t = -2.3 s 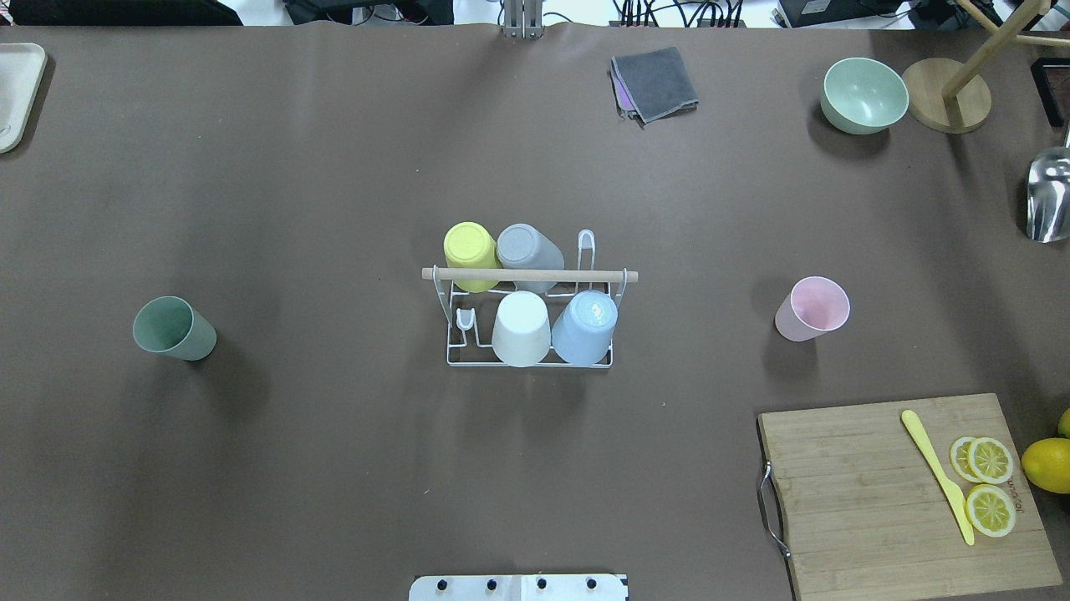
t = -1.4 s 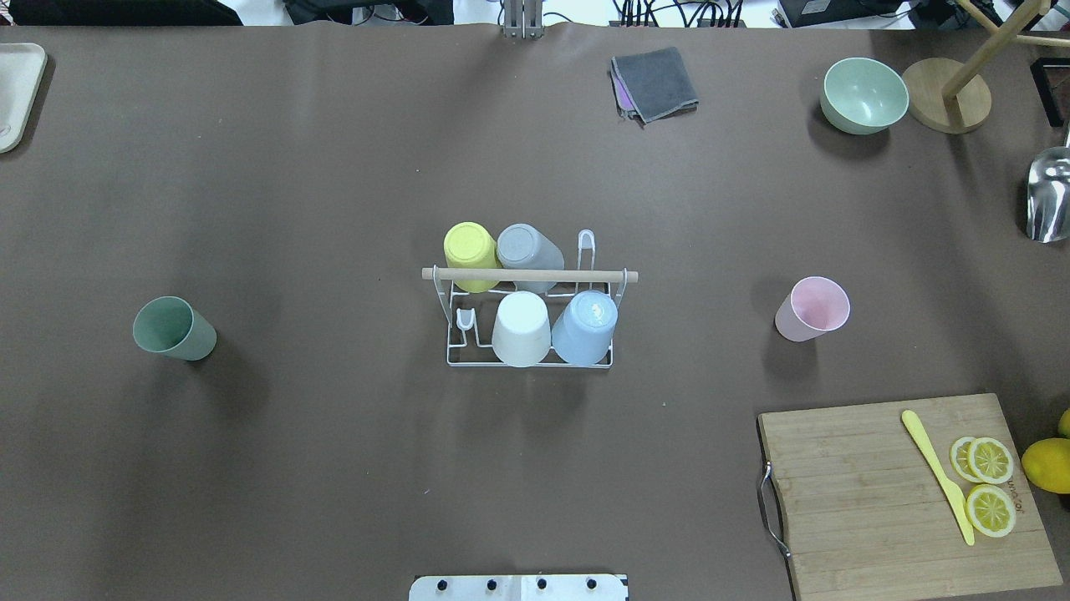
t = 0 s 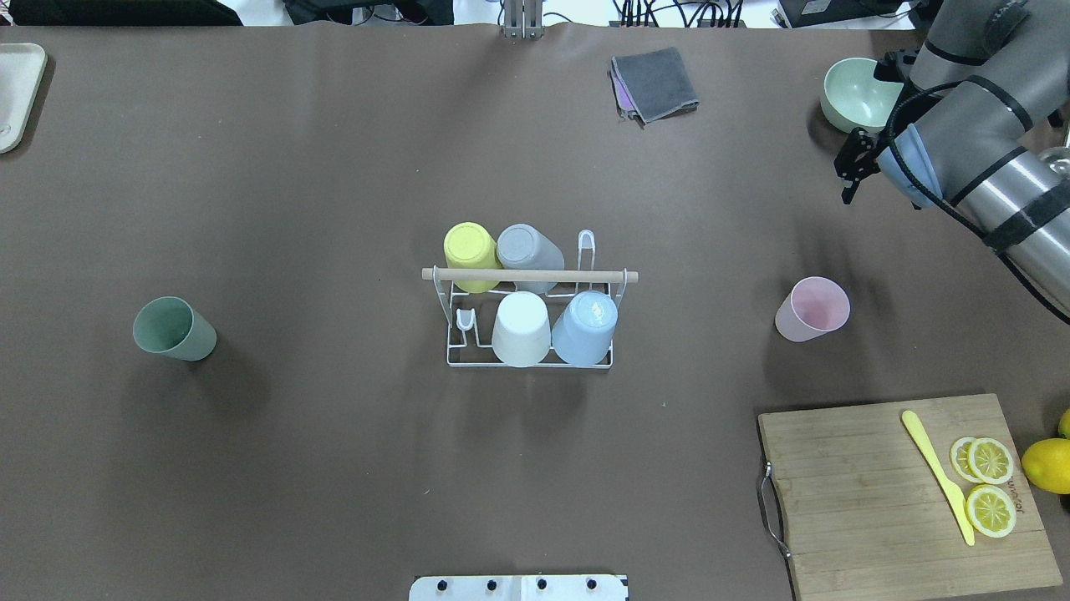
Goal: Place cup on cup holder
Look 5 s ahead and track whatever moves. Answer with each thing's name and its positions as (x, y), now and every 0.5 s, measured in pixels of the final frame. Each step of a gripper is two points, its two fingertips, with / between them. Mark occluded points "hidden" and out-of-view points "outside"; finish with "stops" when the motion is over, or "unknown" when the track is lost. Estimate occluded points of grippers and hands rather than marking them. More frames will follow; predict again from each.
pink cup: (813, 309) (813, 309) (813, 309) (813, 309) (813, 309) (813, 309) (813, 309) (816, 310) (819, 297) (823, 239) (827, 180)
robot's left gripper: outside outside outside (2, 108)/(78, 106) (93, 169)/(164, 172) (136, 222)/(204, 228) (147, 262)/(213, 270) (147, 299)/(210, 309) (151, 324)/(213, 336) (160, 348)/(209, 357) (163, 347)/(208, 352)
robot's right gripper: (847, 199)/(912, 203) (816, 210)/(878, 213) (773, 233)/(834, 239) (774, 254)/(836, 258) (776, 281)/(838, 283) (779, 299)/(840, 297) (778, 309)/(838, 307) (780, 318)/(836, 316) (785, 320)/(833, 318) (800, 271)/(846, 273) (799, 187)/(830, 187)

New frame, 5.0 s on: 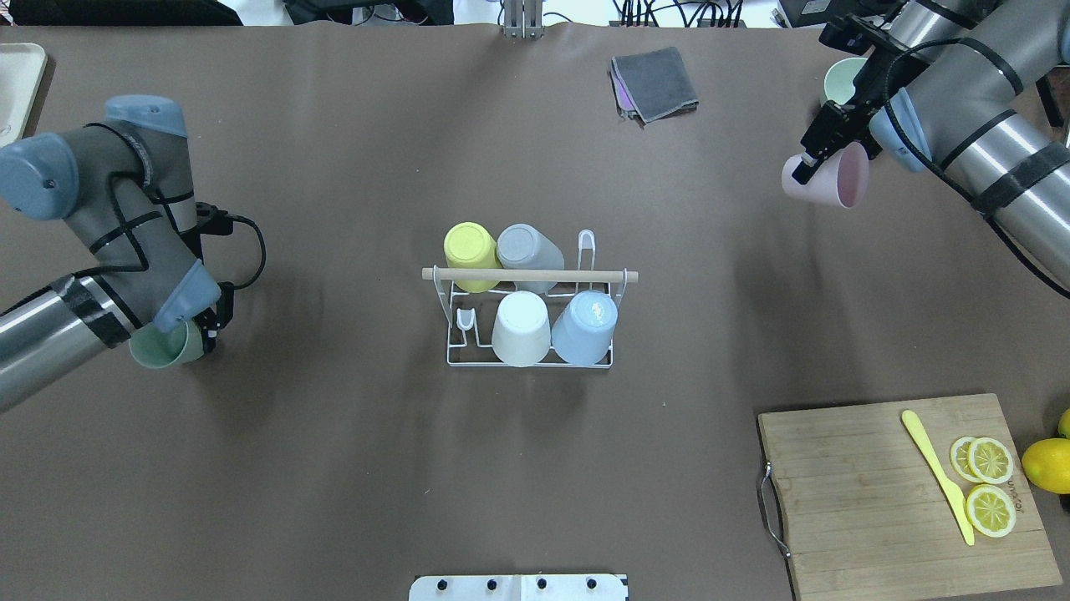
green cup: (169, 339) (135, 243) (122, 163) (119, 92) (138, 38) (184, 3) (277, 47) (357, 139) (404, 220) (424, 251) (446, 262)
pink cup: (828, 175) (807, 134) (864, 134) (903, 142) (873, 183) (843, 211) (809, 211) (764, 195) (711, 161) (661, 159) (609, 177)
robot's left gripper: (162, 343)/(207, 347) (133, 252)/(179, 248) (114, 158)/(158, 154) (115, 76)/(158, 68) outside outside outside (339, 110)/(384, 114) (383, 186)/(430, 196) (409, 224)/(456, 235) (426, 231)/(474, 243)
robot's right gripper: (797, 181)/(826, 181) (778, 143)/(786, 130) (844, 138)/(818, 122) (912, 158)/(866, 132) (886, 204)/(837, 172) (855, 234)/(808, 195) (824, 243)/(783, 198) (772, 220)/(736, 173) (715, 187)/(684, 140) (662, 180)/(631, 133) (609, 203)/(579, 157)

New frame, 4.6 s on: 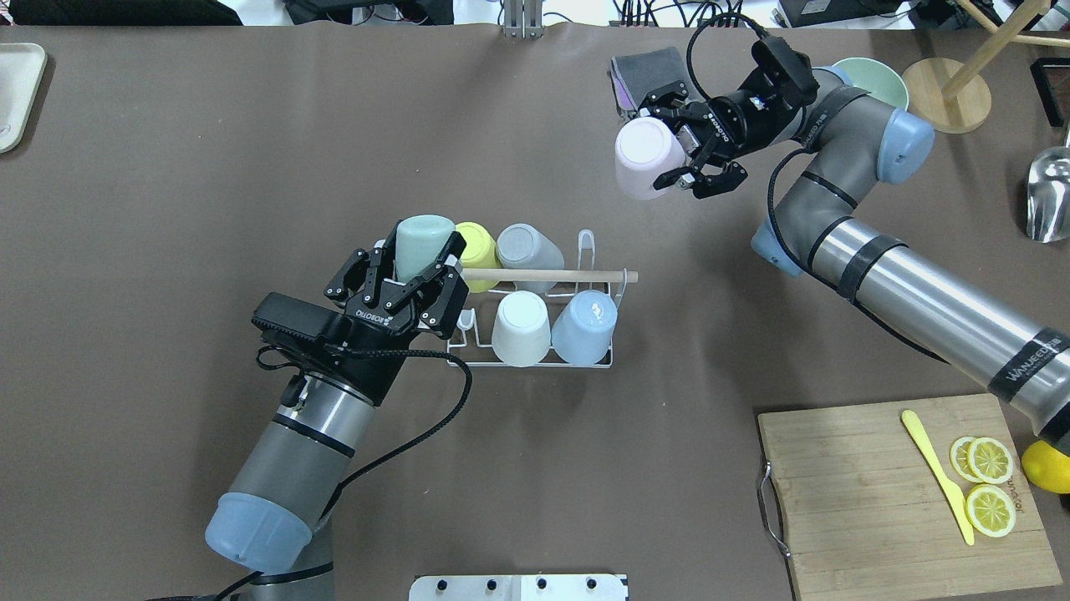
green cup: (428, 257) (448, 263) (449, 266) (448, 270) (456, 299) (461, 316) stops
pink cup: (650, 159) (603, 182) (591, 210) (584, 238) (584, 250) stops
robot's left gripper: (411, 227)/(458, 238) (430, 232)/(478, 243) (434, 235)/(481, 246) (432, 239)/(478, 250) (418, 237)/(470, 248) (396, 233)/(464, 245) (335, 158)/(408, 169) (249, 19)/(330, 32) outside outside (72, 17)/(143, 32)
robot's right gripper: (649, 186)/(619, 139) (602, 211)/(571, 164) (590, 245)/(558, 200) (595, 251)/(559, 200) (605, 237)/(564, 177) (625, 191)/(580, 139) (661, 118)/(609, 113) (659, 85)/(643, 144) (644, 129)/(664, 195) (679, 219)/(735, 256) (768, 224)/(827, 231)

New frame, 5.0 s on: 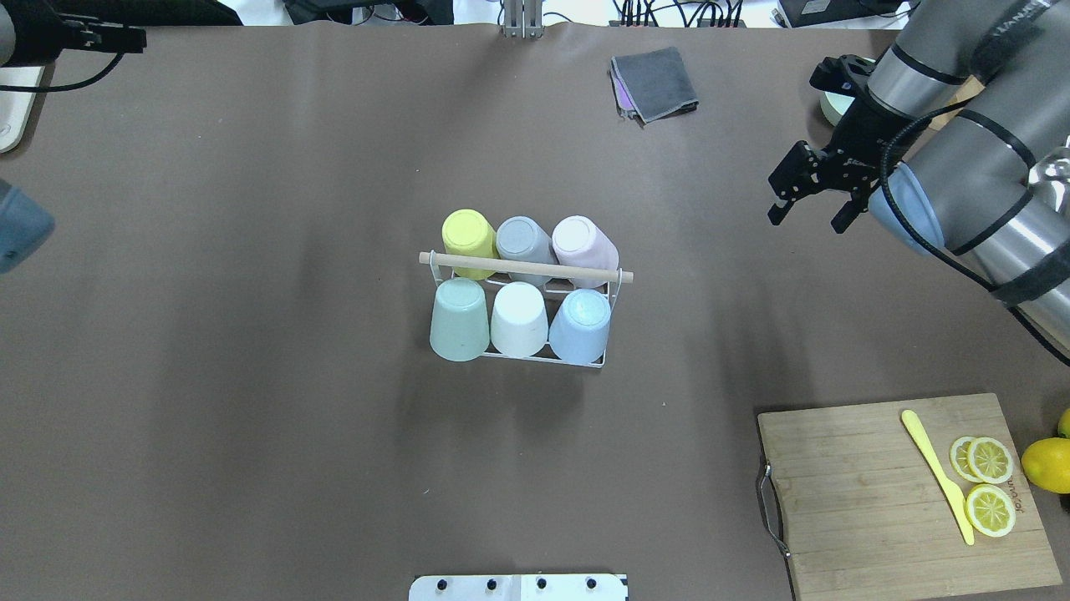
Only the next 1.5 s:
robot's left gripper: (69, 26)/(138, 39) (31, 141)/(92, 144) outside/(41, 212) outside
robot's right gripper: (777, 223)/(836, 228) (911, 211)/(970, 205) (1016, 222)/outside outside

